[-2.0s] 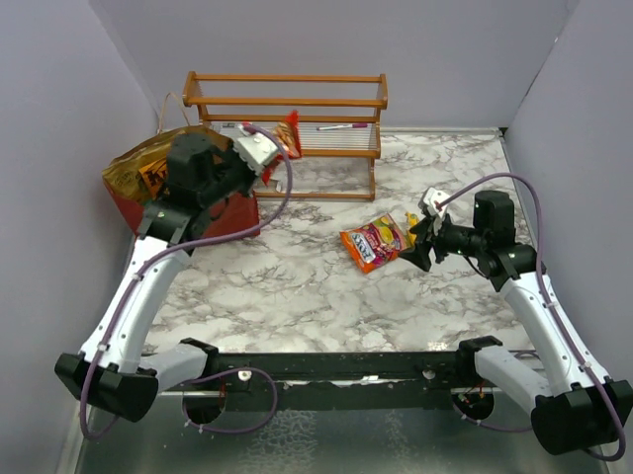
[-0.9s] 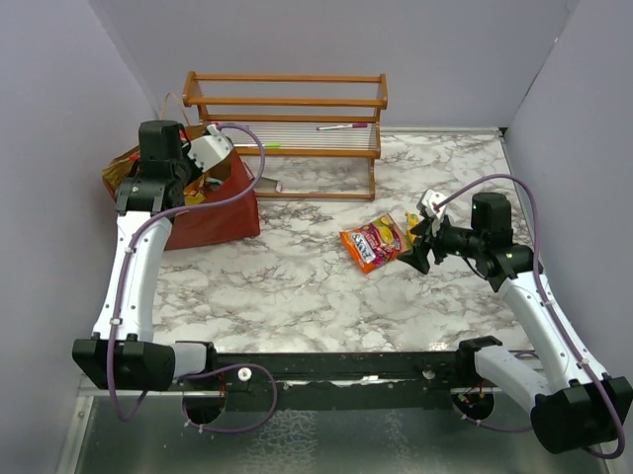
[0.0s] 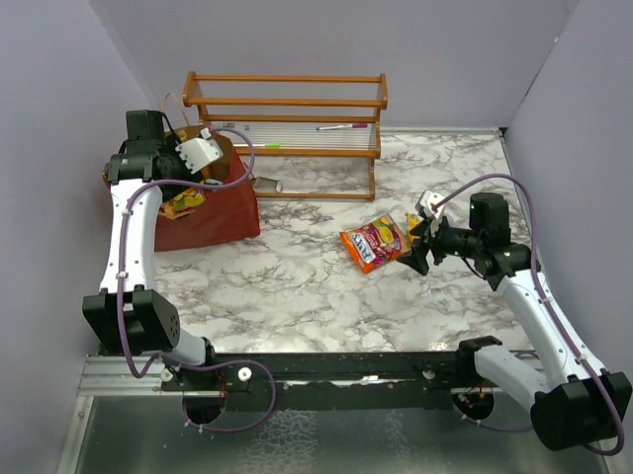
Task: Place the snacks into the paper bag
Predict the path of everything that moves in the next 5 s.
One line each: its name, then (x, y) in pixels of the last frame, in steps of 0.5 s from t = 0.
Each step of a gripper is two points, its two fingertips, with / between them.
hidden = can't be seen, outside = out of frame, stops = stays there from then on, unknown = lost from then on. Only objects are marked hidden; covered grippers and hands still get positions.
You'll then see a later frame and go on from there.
orange and pink candy bag: (375, 243) (375, 243) (375, 243) (375, 243) (376, 243) (377, 243) (379, 243) (381, 242) (378, 242) (366, 241) (351, 242)
robot's left gripper: (157, 166)/(172, 188) (152, 129)/(184, 160) (241, 142)/(271, 171) (323, 204)/(339, 232) (339, 231)/(352, 253) (341, 224)/(356, 244) (344, 229)/(356, 246) (350, 235)/(355, 243) (351, 238)/(351, 238) (340, 234)/(340, 234) (331, 233)/(331, 233)
robot's right gripper: (397, 257)/(409, 232) (397, 255)/(411, 231) (406, 248)/(424, 230) (411, 246)/(431, 229) stops

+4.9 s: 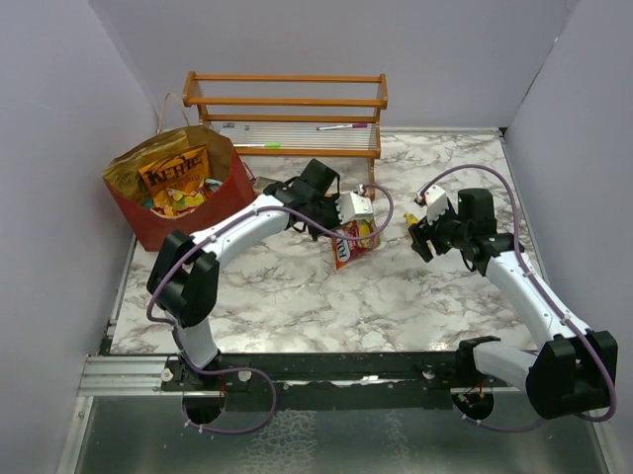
orange and pink candy bag: (355, 241) (332, 245) (324, 244) (311, 223) (294, 191) (271, 161) (232, 143) (200, 154) (198, 171) (196, 184) (194, 195)
robot's left gripper: (333, 233)/(333, 234) (319, 232)/(320, 232) (314, 230)/(315, 231) (294, 206)/(294, 207) (270, 174)/(271, 174) (249, 144)/(250, 145) (196, 124)/(197, 124) (169, 139)/(169, 140) (174, 145)/(175, 145) (178, 164)/(178, 164) (174, 166)/(187, 183)

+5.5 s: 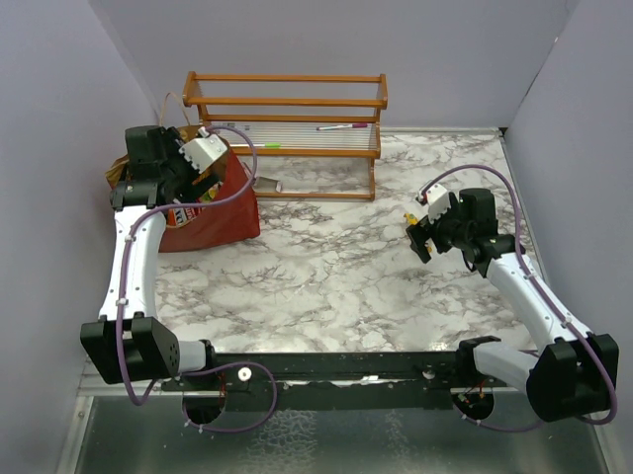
small yellow snack packet: (418, 232) (418, 232) (418, 232) (416, 232) (415, 227) (394, 208) (379, 206) (363, 210) (355, 215) (350, 219) (330, 206)
robot's left gripper: (169, 156)/(196, 185) (186, 145)/(222, 169) (208, 152)/(240, 179) (231, 166)/(257, 194) (269, 181)/(288, 210) (309, 204)/(314, 236) (334, 186)/(333, 222) (356, 186)/(353, 217) (354, 207)/(352, 219) (346, 219)/(346, 222) (322, 205)/(323, 209)
robot's right gripper: (412, 245)/(439, 223) (411, 249)/(433, 230) (413, 251)/(429, 237) (416, 246)/(423, 240) (419, 238)/(421, 236) (403, 224)/(404, 220) (391, 222)/(391, 218) (376, 228)/(375, 223) (366, 233)/(365, 228) (366, 238)/(366, 224) (372, 256)/(378, 228)

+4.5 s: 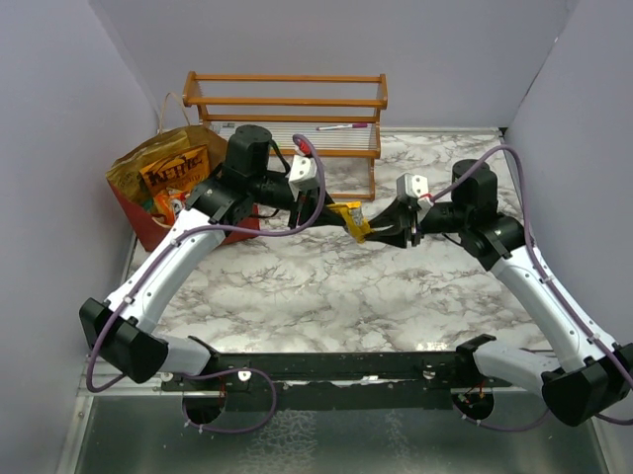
small yellow snack packet: (351, 219) (333, 208) (263, 162) hidden hidden hidden hidden hidden hidden hidden hidden
robot's left gripper: (347, 219)/(347, 222) (326, 208)/(327, 212) (256, 167)/(258, 170) (187, 149)/(190, 151) (177, 171)/(180, 173) (170, 171)/(173, 173) (174, 176)/(177, 179) (164, 168)/(193, 190) (162, 165)/(195, 186) (155, 152)/(195, 160) (157, 149)/(198, 152)
robot's right gripper: (365, 236)/(365, 225) (372, 254)/(377, 226) (382, 253)/(391, 226) (384, 255)/(395, 226) (384, 256)/(394, 226) (382, 258)/(393, 227) (382, 258)/(393, 227) (382, 258)/(392, 227) (382, 259)/(392, 226) (385, 249)/(404, 217) (397, 229)/(426, 206)

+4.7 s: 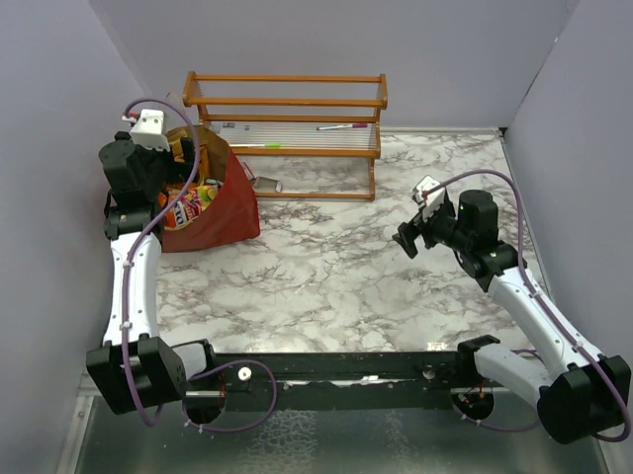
robot's left gripper: (155, 149)/(196, 153) (161, 148)/(202, 152) (170, 146)/(210, 154) (170, 143)/(211, 156) (197, 161)/(237, 175) (187, 155)/(230, 168) (176, 157)/(220, 165) (173, 157)/(217, 164) (188, 160)/(229, 173) (173, 162)/(218, 171) (161, 166)/(207, 173)
robot's right gripper: (393, 235)/(419, 209) (404, 210)/(438, 195) (414, 199)/(451, 185) (419, 178)/(459, 162) (425, 179)/(466, 163) (425, 181)/(466, 165) (424, 188)/(465, 170) (424, 188)/(465, 170) (426, 188)/(468, 170) (435, 186)/(478, 170) (442, 185)/(486, 169)

